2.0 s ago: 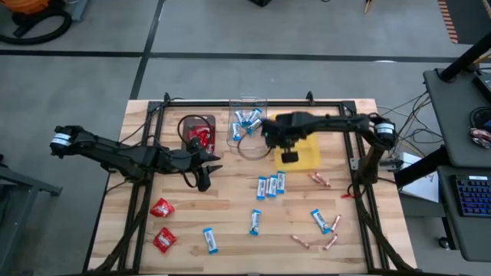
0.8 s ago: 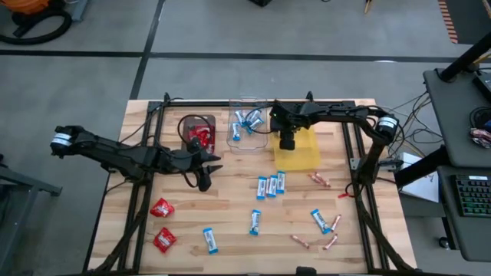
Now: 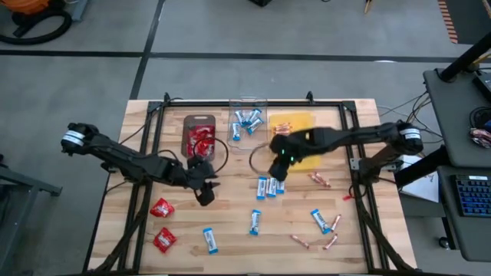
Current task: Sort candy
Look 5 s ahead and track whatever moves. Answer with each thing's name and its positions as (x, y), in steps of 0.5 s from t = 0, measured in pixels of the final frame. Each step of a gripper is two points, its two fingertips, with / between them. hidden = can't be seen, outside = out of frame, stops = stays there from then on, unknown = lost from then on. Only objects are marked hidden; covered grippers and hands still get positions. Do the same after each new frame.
blue and white candy bar: (255, 222) (255, 222) (255, 222) hidden hidden hidden (246, 219) (242, 211) stops
robot's left gripper: (218, 178)/(219, 183) (225, 180)/(225, 187) (225, 182)/(226, 188) (226, 183)/(226, 189) (225, 183)/(226, 189) (222, 181)/(223, 187) (217, 175)/(217, 182) (216, 181)/(216, 187) (215, 186)/(215, 192) stops
robot's right gripper: (273, 164)/(276, 160) (274, 201)/(274, 196) (263, 216)/(260, 209) (259, 222)/(253, 214) (259, 222)/(252, 214) (255, 218)/(253, 216) (255, 217)/(255, 217) (249, 206)/(249, 205) (239, 212)/(239, 210) (241, 211)/(240, 209) (246, 214)/(243, 204)

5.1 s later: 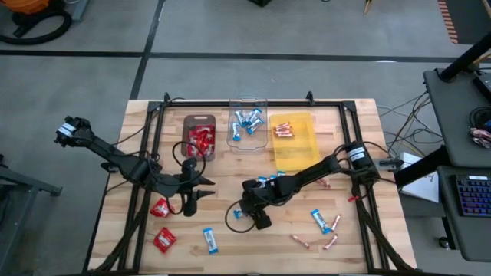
blue and white candy bar: (245, 212) (244, 211) hidden hidden hidden (247, 136) stops
robot's right gripper: (247, 215)/(244, 204) (246, 212)/(245, 207) (245, 210)/(244, 207) (244, 164)/(244, 161) (248, 127)/(248, 125) (250, 131)/(251, 127) (250, 134)/(252, 127) (271, 170)/(273, 164) (296, 196)/(299, 189) (319, 193)/(324, 187) (314, 185)/(319, 181)

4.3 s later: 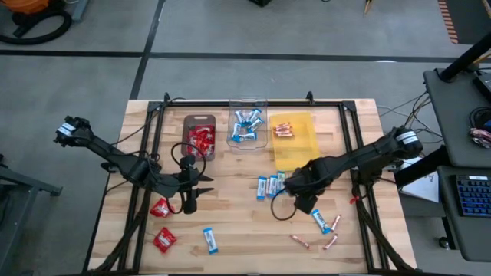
robot's left gripper: (213, 181)/(214, 188) (213, 180)/(214, 187) (214, 180)/(214, 187) (214, 180)/(214, 187) (214, 180)/(214, 187) (214, 177)/(215, 185) (214, 177)/(215, 184) (214, 177)/(215, 184) (214, 176)/(215, 183) (211, 179)/(213, 185) (187, 193)/(190, 197)
robot's right gripper: (310, 197)/(313, 191) (316, 188)/(321, 184) (315, 185)/(320, 181) (313, 186)/(317, 182) (314, 185)/(314, 184) (297, 192)/(297, 192) (289, 146)/(290, 146) (303, 126)/(303, 126) (301, 125)/(304, 124) (286, 133)/(288, 131) (279, 155)/(281, 152)

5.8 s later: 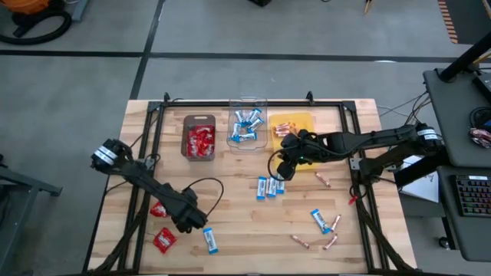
red candy packet: (162, 209) (162, 209) hidden hidden hidden hidden (203, 136) stops
robot's left gripper: (169, 205)/(173, 213) (165, 207)/(168, 213) (170, 208)/(170, 208) (191, 179)/(191, 179) (191, 141)/(191, 141) (198, 131)/(198, 131) (197, 130)/(197, 132) (196, 126)/(197, 131) (210, 145)/(211, 149) (219, 165)/(219, 169) (220, 165)/(220, 169)
robot's right gripper: (278, 156)/(280, 153) (278, 156)/(279, 153) (277, 162)/(279, 159) (277, 179)/(278, 175) (278, 180)/(279, 177) (279, 181)/(280, 177) (279, 180)/(280, 177) (278, 180)/(280, 176) (290, 182)/(292, 180) (304, 218)/(306, 215) (318, 224)/(321, 221)

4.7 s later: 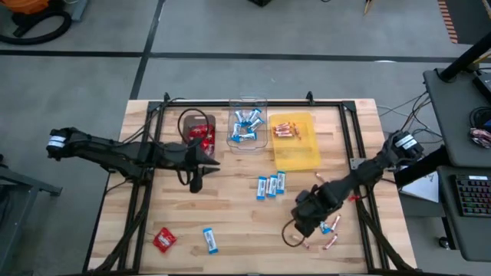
blue and white candy bar: (320, 222) (320, 222) (320, 222) (320, 221) (321, 220) hidden hidden (247, 123) (246, 125) stops
robot's left gripper: (219, 165)/(220, 169) (221, 166)/(221, 170) (222, 167)/(222, 171) (222, 167)/(222, 171) (222, 167)/(222, 171) (223, 171)/(223, 175) (214, 180)/(214, 184) (213, 181)/(213, 185) (213, 181)/(213, 184) (213, 181)/(213, 185) (206, 195)/(206, 198)
robot's right gripper: (313, 222)/(316, 220) (318, 219)/(321, 216) (317, 221)/(322, 216) (315, 221)/(321, 216) (315, 218)/(315, 217) (280, 194)/(280, 193) (242, 129)/(242, 128) (240, 109)/(241, 108) (235, 109)/(239, 107) (232, 115)/(237, 110) (230, 147)/(233, 141)

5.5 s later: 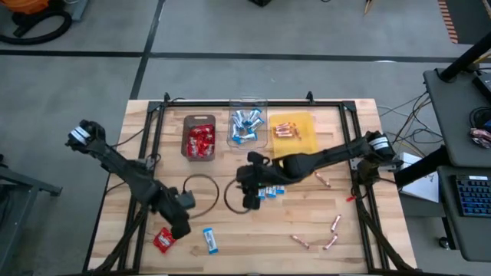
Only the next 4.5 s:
red candy packet: (164, 240) (164, 240) hidden (164, 240) hidden hidden (185, 225) (191, 188) (197, 151) (201, 130)
robot's left gripper: (184, 218)/(185, 221) (168, 229)/(171, 236) (161, 229)/(165, 239) (166, 229)/(169, 238) (168, 233)/(169, 234) (172, 232)/(172, 232) (187, 222)/(187, 222) (202, 192)/(202, 192) (197, 137)/(197, 137) (195, 122)/(195, 122)
robot's right gripper: (237, 185)/(238, 178) (239, 195)/(240, 187) (239, 198)/(240, 190) (239, 198)/(239, 191) (239, 198)/(239, 191) (242, 197)/(242, 190) (247, 209)/(247, 202) (257, 219)/(257, 212) stops

